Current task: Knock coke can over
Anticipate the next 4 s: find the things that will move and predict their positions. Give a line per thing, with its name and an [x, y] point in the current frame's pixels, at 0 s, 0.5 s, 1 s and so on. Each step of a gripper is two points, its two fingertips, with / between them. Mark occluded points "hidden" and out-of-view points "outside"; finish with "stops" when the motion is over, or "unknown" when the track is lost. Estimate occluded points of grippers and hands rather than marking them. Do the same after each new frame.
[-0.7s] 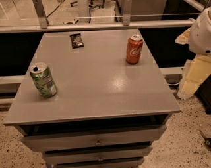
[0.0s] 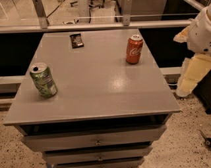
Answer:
red coke can: [135, 49] [135, 49] [135, 49] [135, 49] [135, 49] [128, 52] [116, 55] [103, 58] [89, 61]
robot gripper: [181, 94]/[174, 39] [165, 83]/[165, 38] [148, 72]/[156, 38] [139, 66]/[145, 39] [132, 64]/[135, 40] [126, 69]/[128, 43] [124, 72]/[122, 42] [123, 72]/[117, 38] [122, 73]/[111, 34]

